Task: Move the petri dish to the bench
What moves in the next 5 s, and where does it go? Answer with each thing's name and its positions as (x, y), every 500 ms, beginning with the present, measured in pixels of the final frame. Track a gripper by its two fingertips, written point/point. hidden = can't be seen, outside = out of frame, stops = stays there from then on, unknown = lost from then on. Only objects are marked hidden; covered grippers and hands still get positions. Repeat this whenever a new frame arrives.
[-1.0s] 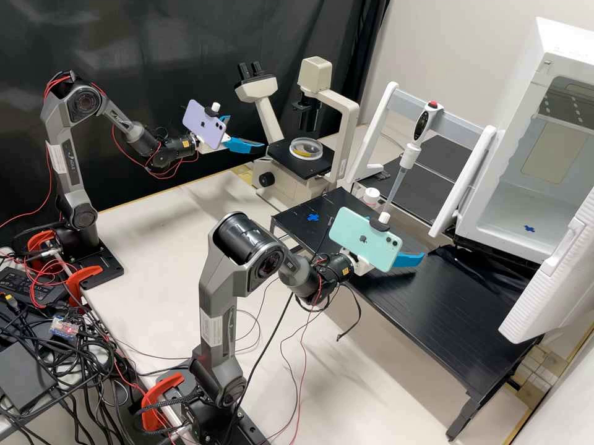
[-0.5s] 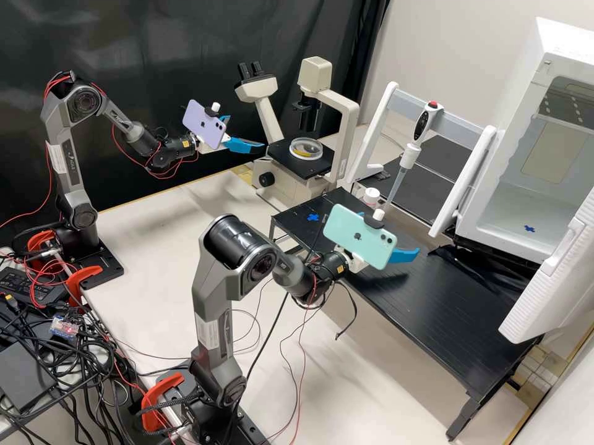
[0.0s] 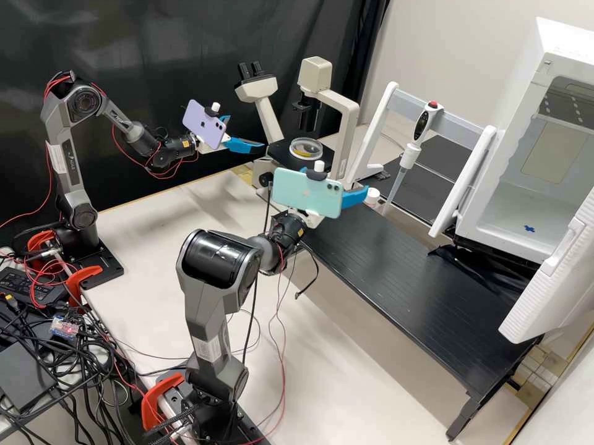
clear petri dish: (306, 148) (306, 148) (306, 148) (306, 148) (306, 148) (306, 148) (305, 152) (303, 157) (302, 162) (308, 184) (314, 207)
robot's right gripper: (369, 190)/(309, 170) (335, 145)/(275, 134) (323, 142)/(268, 131) (333, 150)/(284, 134) (328, 155)/(300, 146) (325, 157)/(297, 149) (321, 162)/(293, 154) (322, 167)/(293, 158) (318, 165)/(287, 156) (316, 186)/(284, 177) (330, 212)/(298, 201)

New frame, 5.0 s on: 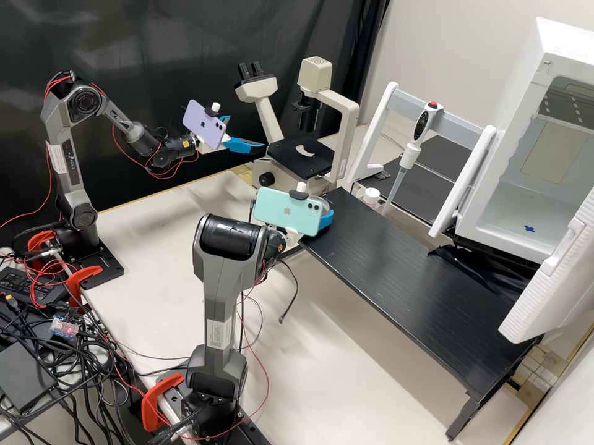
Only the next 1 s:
robot's right gripper: (330, 212)/(298, 201) (334, 215)/(302, 204) (349, 225)/(293, 205)

